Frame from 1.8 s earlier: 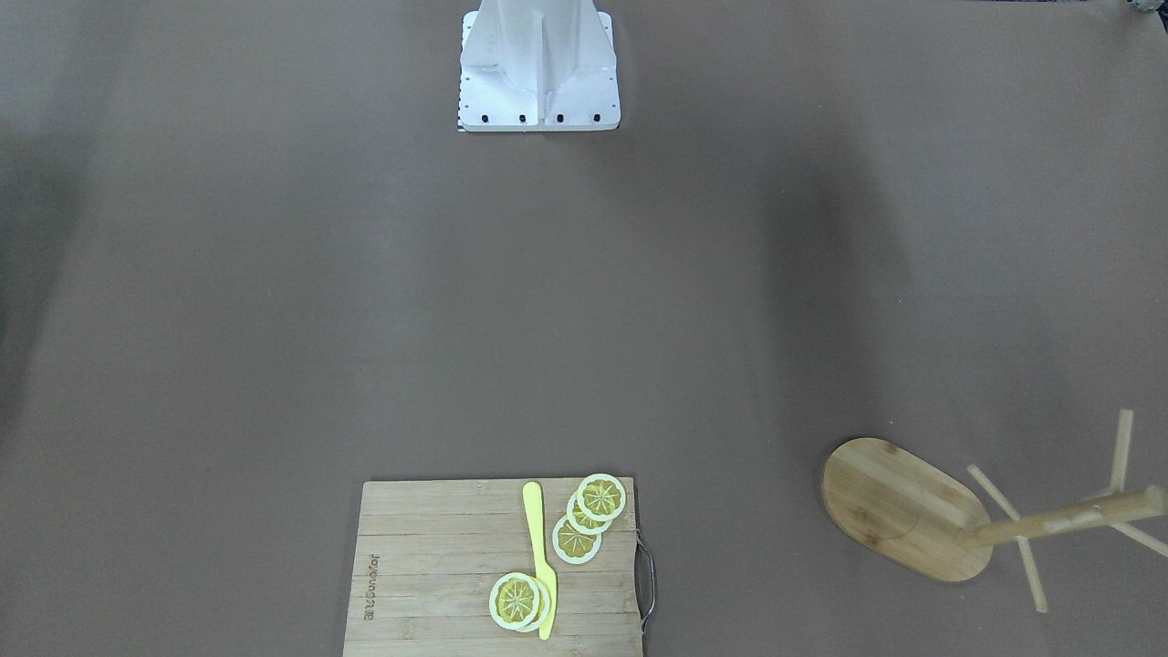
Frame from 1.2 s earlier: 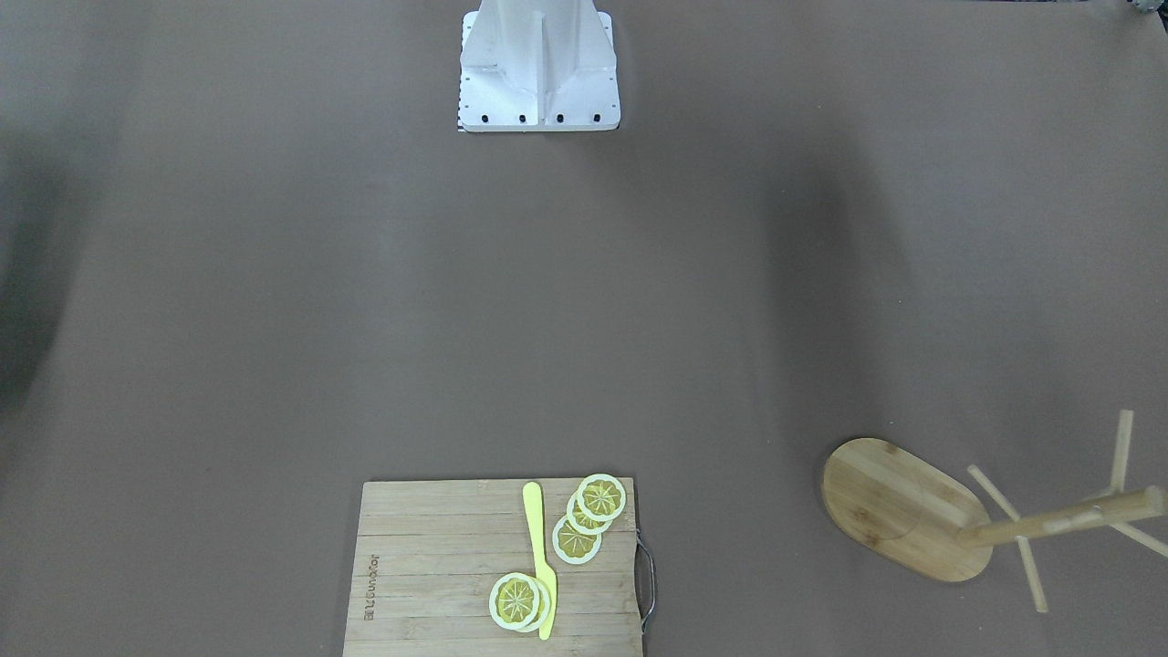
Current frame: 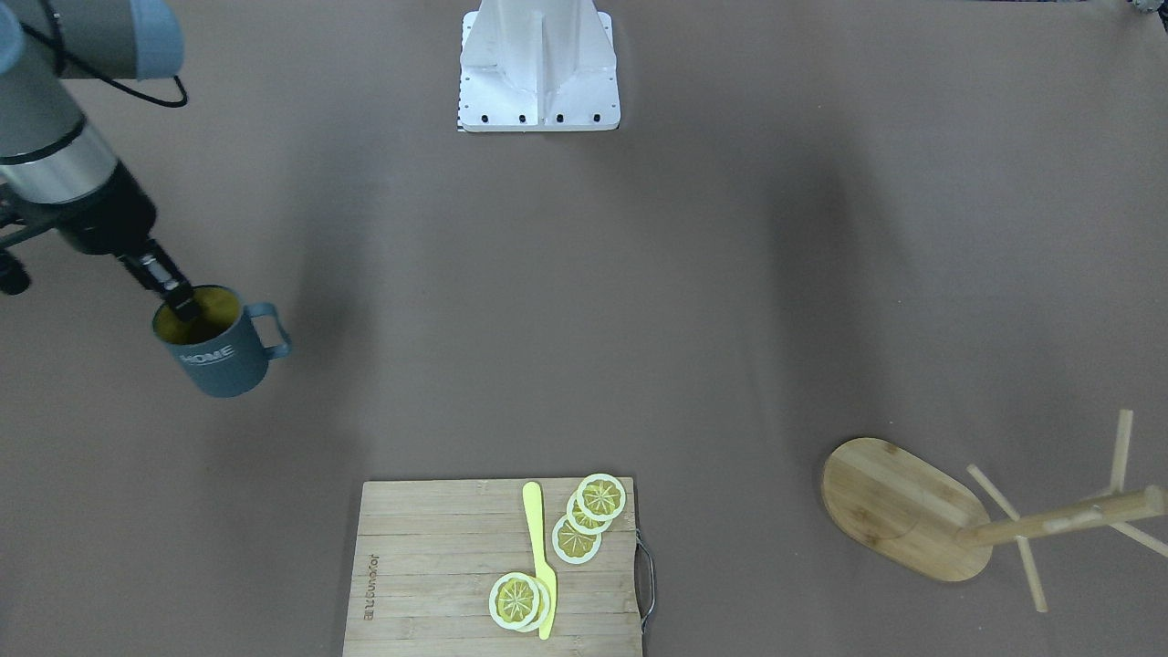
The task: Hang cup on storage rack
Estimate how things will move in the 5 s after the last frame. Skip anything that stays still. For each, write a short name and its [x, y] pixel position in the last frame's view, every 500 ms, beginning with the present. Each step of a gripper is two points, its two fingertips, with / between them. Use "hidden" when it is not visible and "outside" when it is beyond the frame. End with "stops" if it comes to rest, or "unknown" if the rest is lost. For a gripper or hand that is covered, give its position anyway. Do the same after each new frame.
blue mug: [215, 341] [358, 318] [493, 296] [546, 299] [543, 299] stops
robot's left gripper: outside outside outside outside outside outside outside [1154, 293]/[1076, 263] [977, 302]/[909, 260] [829, 321]/[766, 282] [722, 337]/[667, 300]
robot's right gripper: [191, 310]/[189, 308] [361, 267]/[359, 265] [479, 262]/[477, 259] [540, 260]/[538, 256] [548, 266]/[536, 248] [509, 284]/[468, 237] [362, 317]/[305, 275] [110, 346]/[26, 318] outside outside outside

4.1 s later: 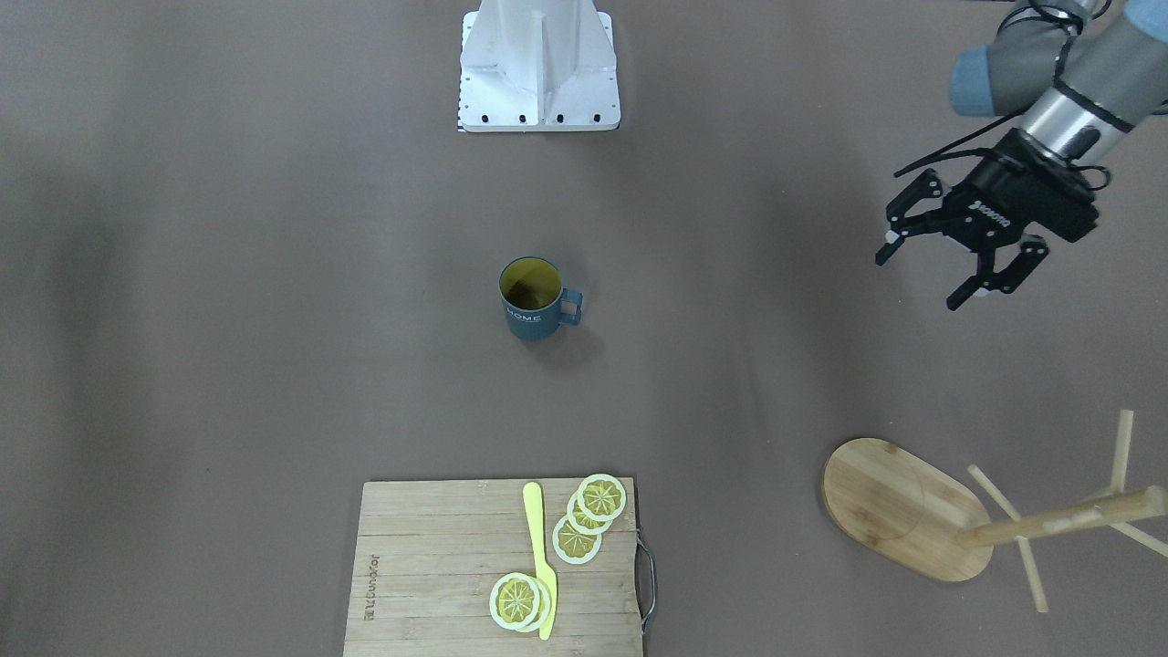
robot's left gripper: [942, 307]/[875, 265] [797, 326]/[736, 287] [704, 336]/[650, 299] [648, 316]/[604, 280] [618, 322]/[577, 287] [605, 325]/[569, 295] [595, 325]/[566, 300] [584, 324]/[565, 308] [578, 321]/[565, 310] stops

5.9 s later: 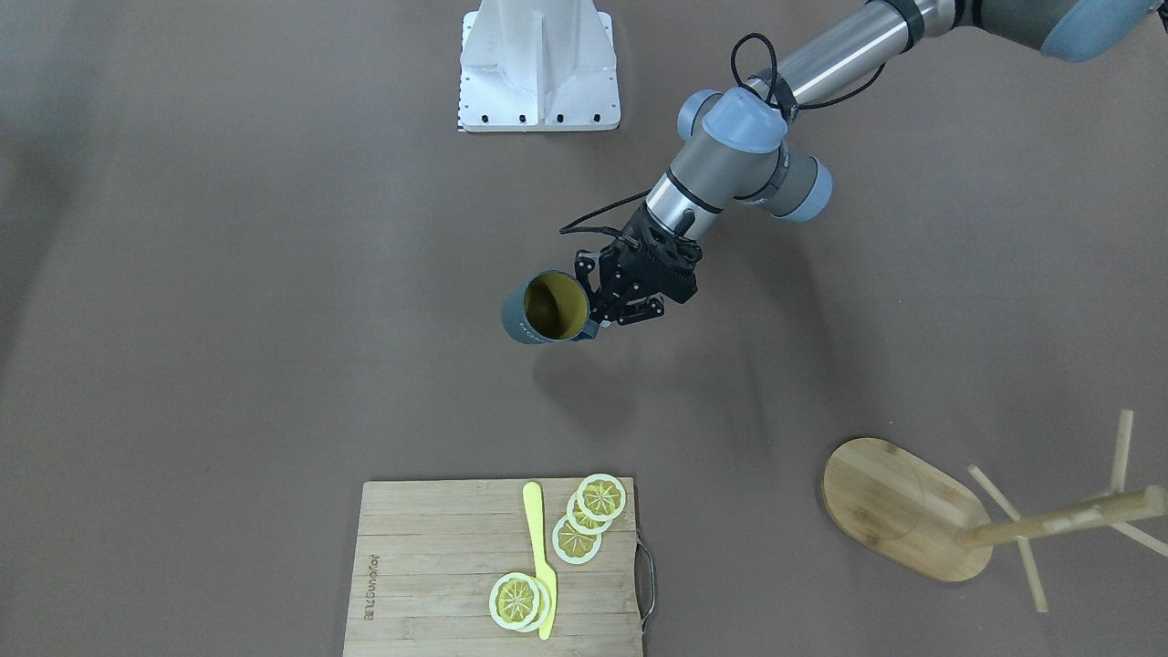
blue mug: [548, 308] [584, 323] [621, 338] [682, 373] [771, 430] [861, 480] [936, 506] [1012, 533] [1047, 542] [1051, 538] [1018, 529]
robot's left gripper: [581, 332]/[578, 330] [594, 317]/[591, 316] [614, 313]/[612, 313] [653, 337]/[653, 338] [716, 389]/[718, 391] [797, 436]/[799, 438] [879, 470]/[883, 473] [936, 489]/[940, 492] [966, 494]/[970, 497] [973, 489]/[977, 492] [960, 489]/[964, 492]

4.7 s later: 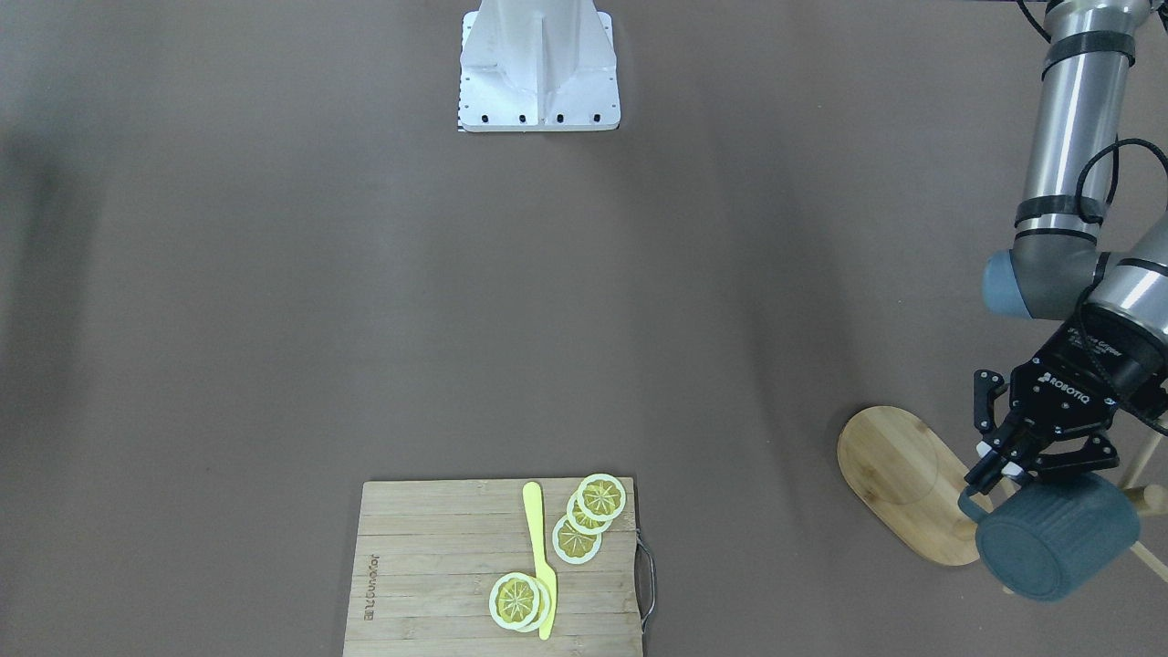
blue mug: [1053, 537] [999, 525] [951, 513] [971, 489] [993, 470] [1016, 478] [1034, 485] [1030, 489] [1025, 493] stops
robot's left gripper: [970, 489]/[974, 492] [950, 489]/[954, 492] [873, 462]/[876, 465] [879, 439]/[881, 442] [920, 419]/[923, 422] [942, 428]/[945, 430] [965, 439]/[968, 442] [963, 435]/[984, 453] [949, 404]/[1013, 453] [922, 340]/[980, 376] [905, 260]/[923, 259]

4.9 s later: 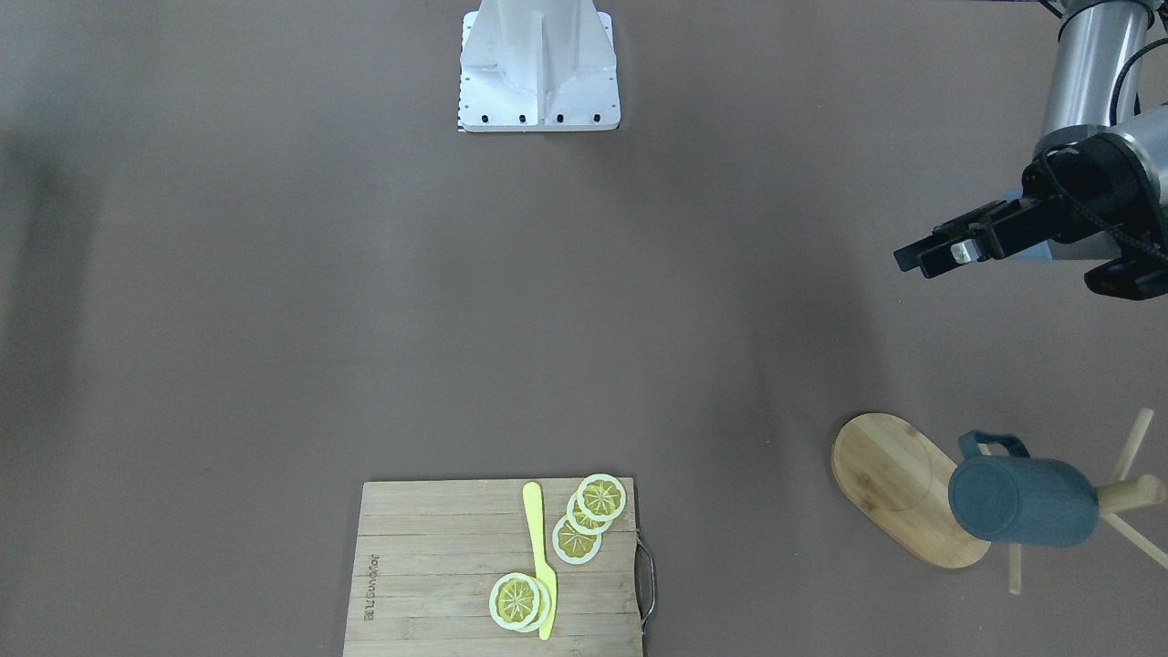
robot's left gripper: [898, 265]/[919, 269] [1022, 241]/[1022, 194] [1121, 267]/[1091, 206] outside/[1143, 228] outside outside outside outside outside outside outside

